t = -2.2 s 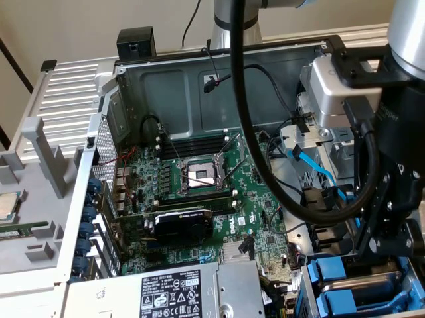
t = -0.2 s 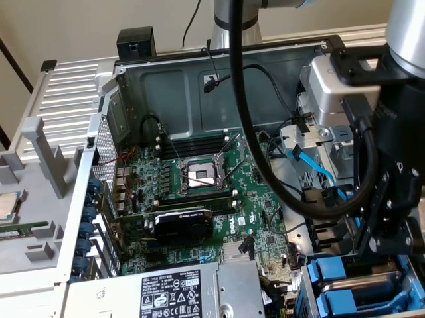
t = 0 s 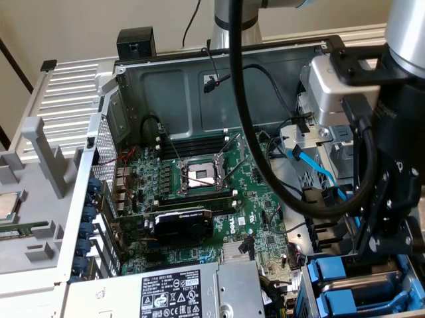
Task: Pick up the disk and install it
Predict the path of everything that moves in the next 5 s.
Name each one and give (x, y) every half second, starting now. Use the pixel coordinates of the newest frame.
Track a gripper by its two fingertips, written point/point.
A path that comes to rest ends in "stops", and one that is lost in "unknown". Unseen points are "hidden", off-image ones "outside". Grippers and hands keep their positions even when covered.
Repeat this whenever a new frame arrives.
black Robotiq gripper: (363, 253)/(367, 260) (363, 253)/(367, 260) (363, 253)/(367, 260) (363, 254)/(367, 260) (363, 254)/(367, 261) (363, 255)/(367, 261) (363, 255)/(367, 262) (363, 255)/(367, 262) (362, 251)/(369, 265) (359, 246)/(373, 268) (361, 240)/(377, 265)

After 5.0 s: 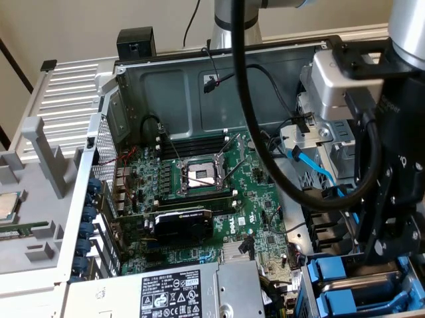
black Robotiq gripper: (361, 240)/(377, 265) (365, 232)/(381, 258) (370, 224)/(386, 250) (376, 214)/(393, 239) (378, 205)/(395, 228) (379, 197)/(395, 218) (377, 191)/(393, 211) (374, 187)/(391, 207) (371, 184)/(388, 203) (368, 183)/(384, 202) (362, 185)/(377, 206)

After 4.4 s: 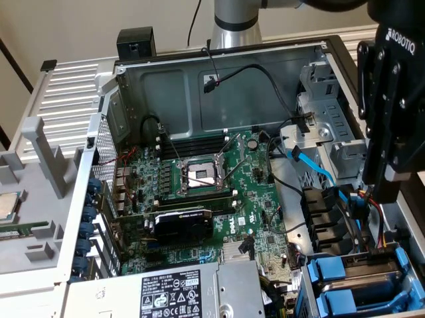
black Robotiq gripper: (369, 182)/(385, 201) (364, 185)/(379, 205) (358, 187)/(372, 209) (352, 190)/(366, 213) (347, 192)/(359, 217) (345, 192)/(358, 218) (344, 193)/(358, 218) (343, 195)/(358, 218) (343, 197)/(358, 218) stops

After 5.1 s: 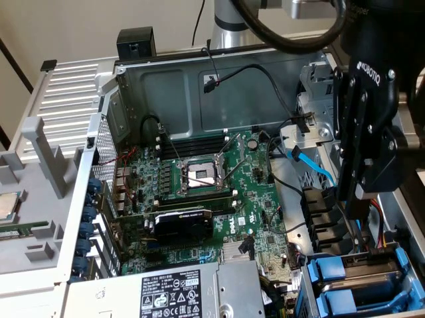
black Robotiq gripper: (342, 199)/(357, 219) (343, 203)/(357, 220) (344, 207)/(357, 221) (346, 210)/(358, 223) (348, 214)/(359, 226) (349, 216)/(360, 229) (349, 218)/(361, 231) (350, 220)/(361, 234) stops

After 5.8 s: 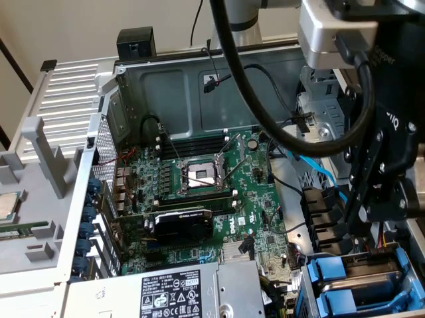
black Robotiq gripper: (349, 221)/(360, 235) (349, 224)/(359, 238) (349, 227)/(360, 241) (350, 230)/(361, 244) (350, 232)/(361, 246) (350, 234)/(361, 248) (351, 236)/(361, 250) (350, 238)/(361, 251) (350, 239)/(361, 253) stops

